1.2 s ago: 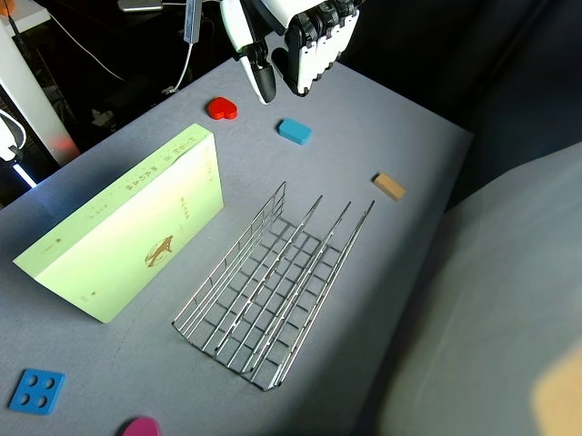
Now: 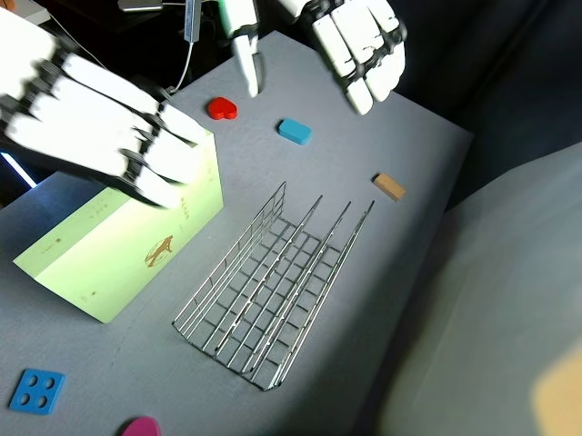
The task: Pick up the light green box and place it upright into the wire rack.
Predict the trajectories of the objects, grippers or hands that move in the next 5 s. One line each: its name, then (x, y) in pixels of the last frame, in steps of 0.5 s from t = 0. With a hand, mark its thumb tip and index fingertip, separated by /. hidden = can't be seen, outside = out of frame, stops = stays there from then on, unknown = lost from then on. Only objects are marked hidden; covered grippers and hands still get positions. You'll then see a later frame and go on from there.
light green box: (125, 223) (125, 223) (125, 223) (124, 223) (123, 223) (122, 223) (111, 206) (131, 205) (164, 212) (199, 213) (233, 214)
left robot hand: (150, 95)/(206, 138) (159, 130)/(217, 165) (141, 150)/(222, 187) (136, 158)/(208, 191) (132, 166)/(193, 195) (127, 174)/(179, 199) (127, 153)/(178, 180) (155, 127)/(213, 155) (190, 126)/(250, 152) (219, 140)/(276, 159) (247, 154)/(302, 165)
right robot hand: (255, 95)/(365, 113) (264, 91)/(369, 106) (264, 92)/(367, 108) (265, 91)/(368, 107) (267, 91)/(369, 106) (268, 90)/(370, 105) (268, 90)/(370, 105) (272, 87)/(370, 104) (275, 86)/(371, 103) stops

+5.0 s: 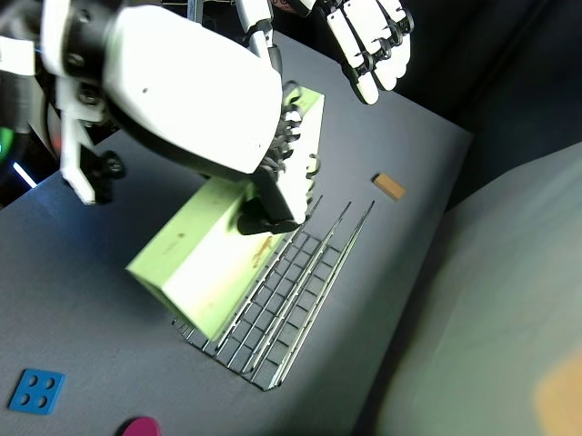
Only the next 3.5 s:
light green box: (233, 214) (245, 225) (250, 240) (248, 250) (247, 258) (248, 260) stops
left robot hand: (247, 154)/(302, 165) (256, 170)/(308, 182) (257, 192)/(304, 202) (256, 203)/(302, 215) (251, 213)/(306, 231) (218, 211)/(290, 244) (145, 203)/(226, 258) (73, 196)/(163, 272)
right robot hand: (277, 84)/(372, 103) (270, 85)/(367, 104) (258, 88)/(358, 105) (234, 96)/(337, 120) (222, 101)/(322, 128) (213, 104)/(312, 132) (208, 105)/(306, 134) (202, 105)/(300, 137)

